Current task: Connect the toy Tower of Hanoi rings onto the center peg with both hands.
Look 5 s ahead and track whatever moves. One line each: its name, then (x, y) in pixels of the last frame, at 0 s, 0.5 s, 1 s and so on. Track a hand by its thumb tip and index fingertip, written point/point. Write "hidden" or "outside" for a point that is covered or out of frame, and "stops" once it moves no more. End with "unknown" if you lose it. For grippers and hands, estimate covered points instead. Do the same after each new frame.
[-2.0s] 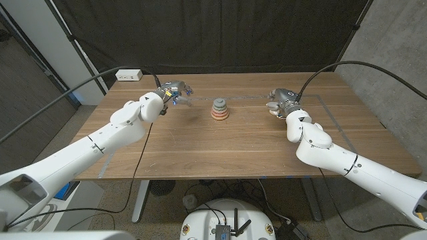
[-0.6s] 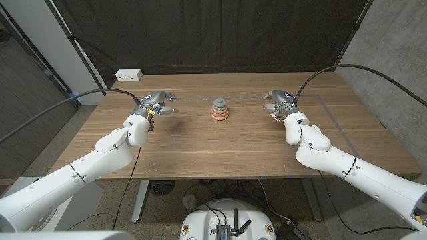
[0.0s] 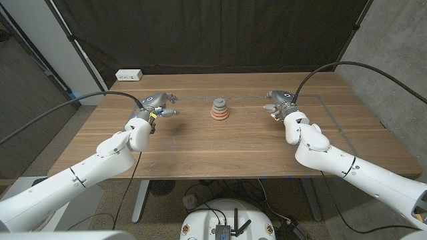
right robot hand: (264, 107)/(266, 97) (265, 107)/(268, 97) (267, 107)/(271, 98) (270, 107)/(274, 99) (270, 109)/(276, 101) (270, 111)/(276, 104) stops

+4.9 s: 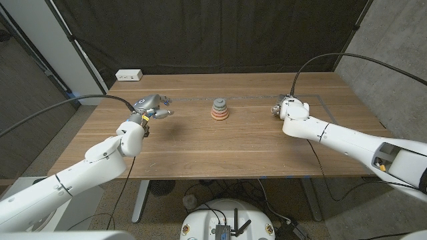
small cream ring: (276, 110) (276, 109) (275, 108) (273, 106) (271, 104) (268, 101) (263, 97) (255, 95) (247, 94) (240, 93) (235, 93)
right robot hand: (273, 113)/(276, 107) (273, 112)/(276, 106) (272, 110)/(275, 104) (270, 108)/(273, 102) (269, 106)/(271, 99) (266, 103)/(269, 95) (262, 99)/(264, 92) (255, 97)/(256, 89) (248, 96)/(247, 88) (242, 96)/(240, 88) (236, 95)/(235, 87)

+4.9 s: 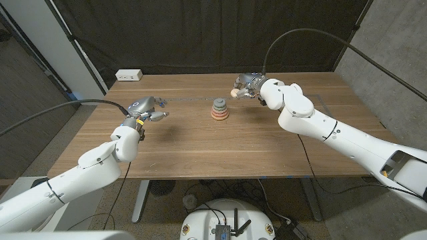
small cream ring: (236, 93) (231, 93) (227, 93) (224, 93) (220, 93) (217, 95) (217, 97) (219, 98) stops
right robot hand: (237, 95)/(236, 87) (232, 95)/(231, 87) (228, 95)/(227, 87) (224, 95)/(223, 87) (220, 95)/(220, 87) (216, 95)/(216, 89) (216, 97)/(217, 91) (218, 99)/(218, 93) stops

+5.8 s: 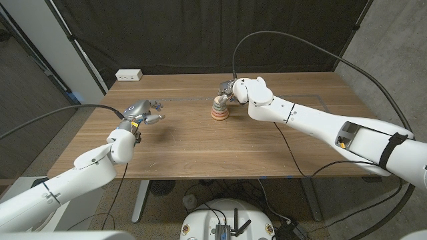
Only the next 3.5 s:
left robot hand: (164, 117)/(163, 106) (164, 116)/(163, 106) (165, 115)/(163, 105) (165, 113)/(163, 102) (167, 111)/(164, 100) (169, 109)/(165, 97) stops
right robot hand: (220, 102)/(220, 95) (220, 101)/(220, 93) (225, 100)/(225, 92) (233, 100)/(234, 91) (244, 101)/(245, 91) (255, 102)/(257, 91) (265, 103)/(266, 93) (271, 107)/(271, 95)

